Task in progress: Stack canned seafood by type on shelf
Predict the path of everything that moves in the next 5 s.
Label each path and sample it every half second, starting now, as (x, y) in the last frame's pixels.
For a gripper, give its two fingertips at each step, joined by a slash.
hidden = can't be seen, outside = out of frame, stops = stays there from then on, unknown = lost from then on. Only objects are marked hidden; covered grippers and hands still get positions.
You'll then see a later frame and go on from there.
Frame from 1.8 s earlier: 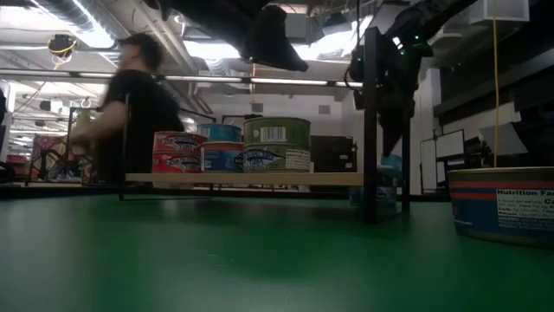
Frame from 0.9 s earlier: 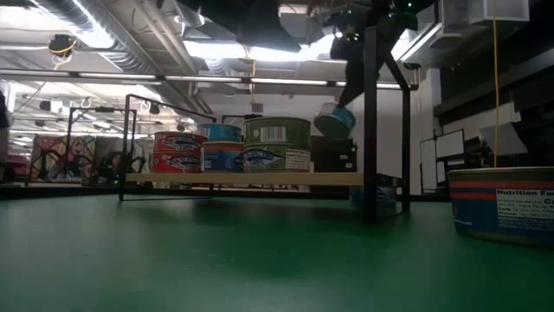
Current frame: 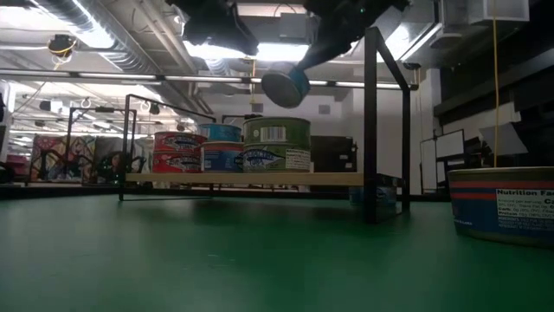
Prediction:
teal seafood can: (285, 85) (283, 81) (283, 81) (283, 81) (283, 81) (278, 84) (263, 88) (227, 102) (215, 107) (216, 110) (217, 113)
robot's left gripper: (258, 46)/(259, 54) (267, 53)/(263, 67) (276, 43)/(272, 59) (278, 51)/(272, 69) (278, 60)/(271, 77) (278, 69)/(273, 80) (260, 72)/(255, 84) (226, 86)/(221, 98) (213, 94)/(207, 107) (211, 101)/(204, 115) (211, 108)/(204, 124)
robot's right gripper: (297, 65)/(297, 65) (295, 60)/(295, 60) (295, 60)/(295, 60) (296, 61)/(296, 61) (296, 61)/(296, 61) (296, 60)/(296, 60) (292, 54)/(289, 57) (293, 61)/(291, 63) stops

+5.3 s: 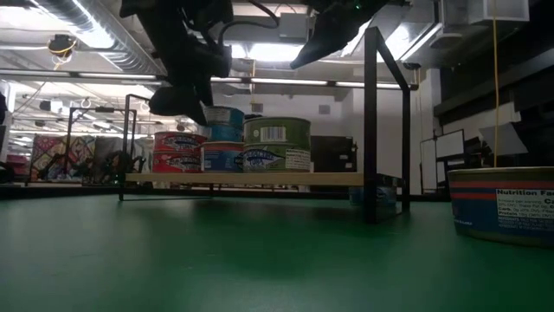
blue can with red stripes: (372, 193) (372, 193) (372, 193) (372, 193) (372, 193) (370, 193) (370, 193) (375, 194) (384, 194) (393, 194) (403, 194)
robot's left gripper: (212, 108)/(205, 124) (216, 102)/(209, 118) (225, 86)/(222, 99) stops
robot's right gripper: (293, 62)/(292, 63) (307, 67)/(305, 67) (370, 75)/(363, 81) (382, 142)/(378, 144) (383, 169)/(380, 169) (383, 182)/(379, 181) (380, 182)/(379, 179) (393, 185)/(392, 186) (389, 181)/(388, 182) (399, 186)/(399, 185) (407, 187)/(407, 187)

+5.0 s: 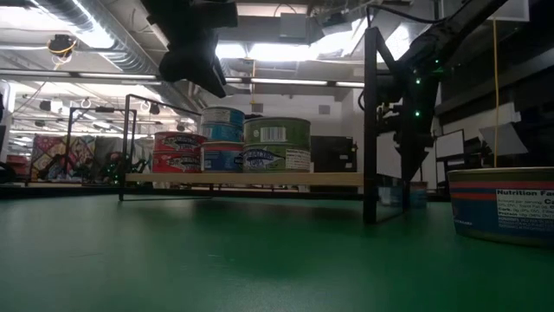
blue can with red stripes: (403, 194) (406, 180) (392, 182) (383, 184) stops
robot's right gripper: (407, 187)/(407, 187) (409, 195)/(409, 195) (407, 197)/(407, 197) (428, 182)/(428, 182) (400, 140)/(400, 140) (401, 136)/(399, 133) (405, 138)/(388, 135) (387, 134)/(367, 134) (391, 151)/(369, 150) (387, 163)/(365, 160) (393, 170)/(371, 167)

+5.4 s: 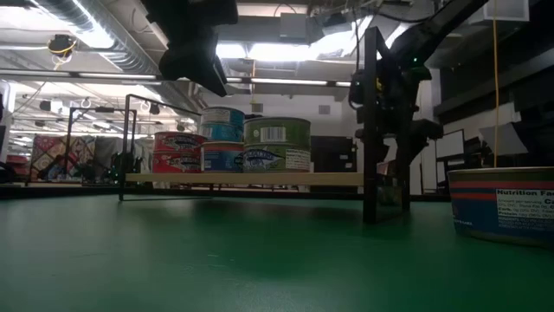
blue can with red stripes: (383, 184) (383, 183) (373, 161) (359, 134) (328, 97) (301, 93) (290, 97) (282, 101) (278, 105) stops
robot's left gripper: (226, 84)/(225, 95) (226, 84)/(225, 95) (226, 84)/(225, 95) (230, 82)/(230, 92) (234, 79)/(235, 89) (238, 76)/(240, 85) (248, 67)/(252, 75) (251, 61)/(256, 68) (265, 54)/(272, 60) (266, 63)/(273, 68) (266, 63)/(273, 68)
robot's right gripper: (393, 173)/(372, 172) (396, 183)/(376, 183) (394, 176)/(383, 176) (367, 139)/(361, 142) (331, 88)/(332, 101) (301, 81)/(304, 98) (285, 80)/(288, 100) (279, 93)/(283, 113) (278, 93)/(283, 114) (277, 103)/(284, 123) (277, 103)/(285, 125)

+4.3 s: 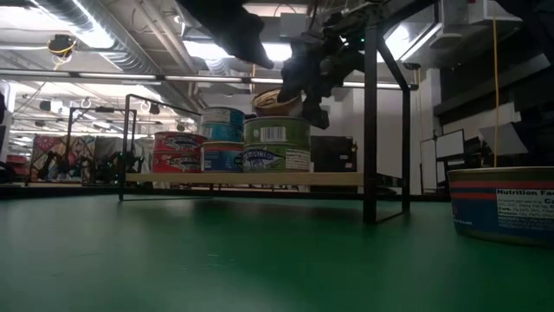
robot's left gripper: (266, 62)/(272, 67) (266, 63)/(273, 68) (266, 63)/(273, 68) (268, 69)/(275, 72) (268, 69)/(275, 72) (270, 69)/(276, 71) (269, 69)/(276, 71) (268, 72)/(275, 74) (268, 72)/(276, 73) (264, 82)/(274, 80) (285, 94)/(295, 93)
robot's right gripper: (278, 94)/(283, 116) (277, 104)/(285, 125) (277, 97)/(285, 121) (277, 96)/(285, 120) (280, 90)/(285, 111) (279, 90)/(284, 111) (278, 95)/(286, 121) (284, 99)/(293, 126) (286, 100)/(295, 126) (286, 97)/(294, 124) (283, 95)/(291, 122)

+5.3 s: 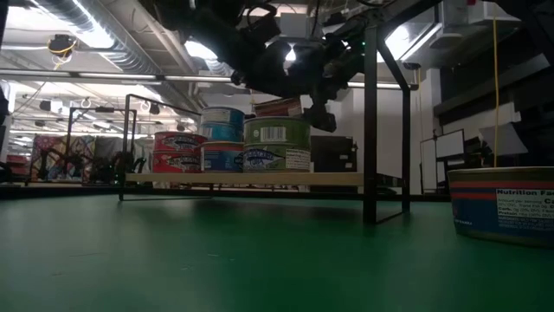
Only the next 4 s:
robot's left gripper: (285, 95)/(295, 95) (283, 99)/(292, 99) (277, 109)/(285, 109) (276, 109)/(285, 109) (275, 78)/(284, 76) (264, 9)/(269, 1) outside outside (406, 1)/outside
robot's right gripper: (283, 95)/(291, 122) (284, 102)/(291, 126) (285, 102)/(293, 126) (294, 104)/(301, 123) (311, 69)/(316, 85) (352, 29)/(351, 48) (439, 32)/(420, 51) outside/(516, 95) outside/(512, 158)

